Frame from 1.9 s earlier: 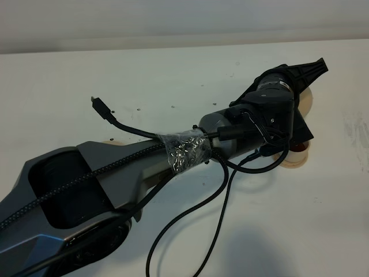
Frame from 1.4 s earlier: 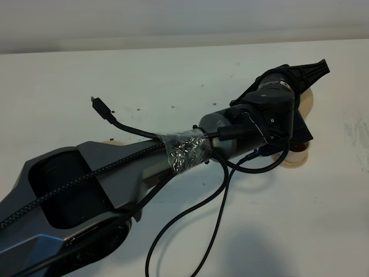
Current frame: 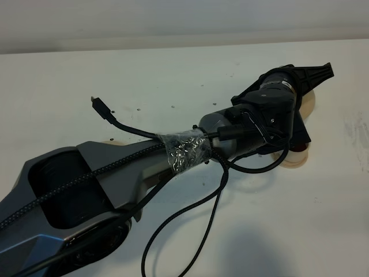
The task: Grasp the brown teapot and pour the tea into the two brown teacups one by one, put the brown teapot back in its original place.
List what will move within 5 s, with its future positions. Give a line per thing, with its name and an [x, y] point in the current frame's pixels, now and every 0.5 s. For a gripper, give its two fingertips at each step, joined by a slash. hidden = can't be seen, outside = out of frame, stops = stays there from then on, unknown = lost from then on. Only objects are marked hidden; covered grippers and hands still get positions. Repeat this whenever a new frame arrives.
brown teapot: [291, 102] [282, 103] [278, 104] [279, 106] [279, 111] hidden hidden [240, 130] [189, 117] [128, 126] [101, 137]
black robot gripper: [278, 90]/[287, 86] [267, 93]/[275, 88] [261, 95]/[269, 89] [259, 99]/[266, 92] [251, 109]/[255, 100] [237, 121]/[238, 111] [226, 128]/[225, 119] [214, 136]/[212, 127] [162, 134]/[157, 126] [108, 149]/[100, 143] [89, 163]/[80, 159]

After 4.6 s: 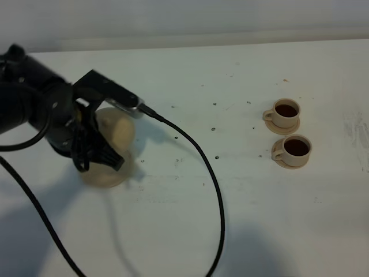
brown teapot: [112, 130] [98, 140] [105, 152] [105, 154] stops
black robot gripper: [95, 155]/[86, 150] [87, 167]/[78, 163] [96, 177]/[87, 174] [96, 179]/[87, 176] [102, 181]/[84, 176] [98, 187]/[66, 180] [60, 211]/[24, 202] outside outside outside outside

